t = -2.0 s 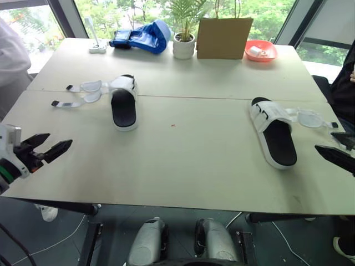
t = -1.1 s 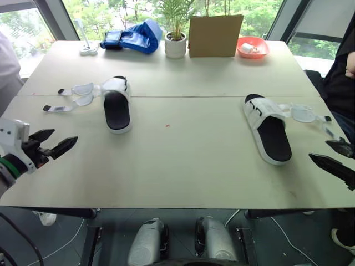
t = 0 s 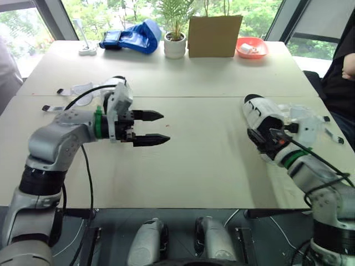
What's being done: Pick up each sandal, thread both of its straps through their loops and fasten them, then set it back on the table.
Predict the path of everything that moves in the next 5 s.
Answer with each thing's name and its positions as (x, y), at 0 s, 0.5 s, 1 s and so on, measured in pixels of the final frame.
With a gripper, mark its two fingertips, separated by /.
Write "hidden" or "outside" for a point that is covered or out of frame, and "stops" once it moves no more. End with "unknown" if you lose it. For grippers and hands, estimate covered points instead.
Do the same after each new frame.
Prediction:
white sandal with black footbed: (269, 127) (267, 126) (229, 136) (215, 154) (215, 154) (216, 155) (215, 155) (214, 154) (214, 155) (215, 157) (218, 157)
left gripper: (164, 116)/(170, 138) (178, 112)/(181, 137) (170, 118)/(172, 143) (169, 136)/(168, 160) (170, 139)/(170, 149) (181, 155)/(180, 159) (180, 157)/(178, 161) (179, 158)/(177, 162) (178, 158)/(177, 162) (180, 159)/(178, 163) (182, 161)/(180, 165)
right gripper: (247, 130)/(270, 124) (244, 119)/(263, 108) (211, 139)/(227, 126) (206, 172)/(216, 149) (232, 185)/(231, 155) (217, 117)/(229, 113) (201, 105)/(210, 111) (200, 103)/(203, 106) (198, 123)/(199, 125) (207, 155)/(209, 149) (224, 184)/(225, 165)

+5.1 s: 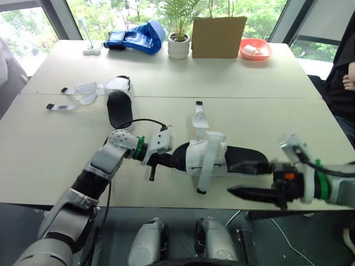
white sandal with black footbed: (218, 157) (220, 158) (222, 159) (223, 159) (224, 160) (225, 162) (225, 163) (225, 163) (226, 162) (227, 161) (232, 169)
left gripper: (183, 161)/(181, 165) (184, 162)/(182, 165) (185, 162)/(183, 166) (186, 161)/(184, 165) (187, 161)/(185, 165) (187, 161)/(186, 165) (188, 160)/(186, 164) (188, 160)/(187, 164) (190, 160)/(188, 164) (191, 160)/(189, 164) (193, 160)/(191, 164)
right gripper: (227, 190)/(229, 168) (206, 185)/(213, 179) (204, 172)/(208, 170) (212, 158)/(215, 157) (217, 152)/(219, 151) (215, 163)/(217, 161) (223, 181)/(227, 167) (220, 191)/(229, 176) (214, 200)/(223, 194) (215, 213)/(218, 211) (217, 211)/(219, 208)

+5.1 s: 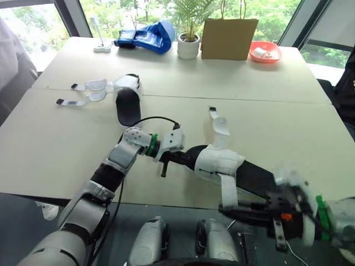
white sandal with black footbed: (233, 171) (233, 172) (233, 172) (234, 172) (234, 172) (234, 172) (234, 172) (233, 172) (232, 172) (229, 170) (225, 169)
left gripper: (193, 160)/(191, 164) (194, 160)/(192, 164) (194, 161)/(192, 165) (198, 158)/(196, 162) (200, 155)/(198, 159) (200, 155)/(198, 158) (200, 155)/(198, 158) (200, 155)/(198, 158) (193, 152)/(192, 160) (183, 147)/(182, 163) (182, 143)/(180, 163)
right gripper: (218, 209)/(220, 207) (221, 153)/(225, 151) (229, 140)/(240, 135) (224, 139)/(227, 136) (235, 134)/(237, 133) (240, 137)/(242, 135) (232, 148)/(234, 146) (232, 148)/(237, 146) (238, 160)/(247, 154) (230, 185)/(240, 172) (222, 185)/(232, 168)

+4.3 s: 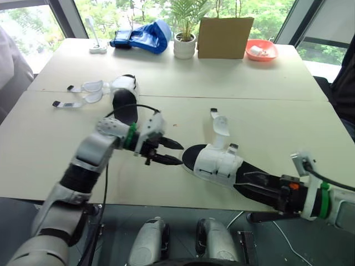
white sandal with black footbed: (230, 171) (226, 170) (222, 168) (219, 167) (219, 167) (219, 167) (216, 167) (216, 166) (217, 168) (218, 169) (220, 169)
left gripper: (184, 149)/(183, 163) (182, 144)/(181, 163) (181, 140)/(178, 163) (180, 140)/(177, 163) (185, 155)/(183, 166) (187, 164)/(186, 168) (185, 162)/(184, 166) (185, 160)/(184, 164) stops
right gripper: (233, 186)/(243, 174) (225, 185)/(235, 170) (217, 184)/(227, 166) (211, 177)/(221, 158) (213, 147)/(224, 134) (206, 122)/(216, 123) (197, 108)/(204, 118) (195, 106)/(198, 108) (191, 144)/(194, 144) (215, 173)/(214, 149) (215, 192)/(220, 164)

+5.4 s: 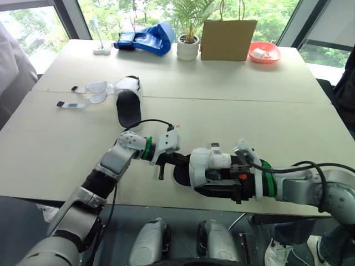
right gripper: (194, 189)/(206, 175) (190, 168)/(192, 166) (192, 165)/(195, 164) (195, 163)/(198, 161) (200, 161)/(202, 159) (203, 161)/(205, 159) (202, 165)/(204, 163) (204, 168)/(206, 165) (202, 179)/(206, 172) (202, 176)/(206, 169) (207, 183)/(212, 171)

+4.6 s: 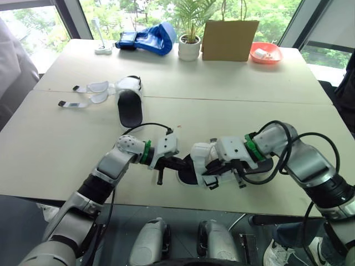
white sandal with black footbed: (224, 165) (224, 165) (224, 164) (225, 165) (227, 167) (229, 176) stops
right gripper: (202, 175)/(206, 167) (209, 185)/(213, 172) (215, 196)/(221, 178) (217, 203)/(222, 188) (215, 207)/(218, 202) (214, 205)/(216, 202) (209, 166)/(212, 164) (217, 162)/(220, 146) (225, 197)/(219, 183) (223, 207)/(218, 190) (220, 202)/(214, 190)

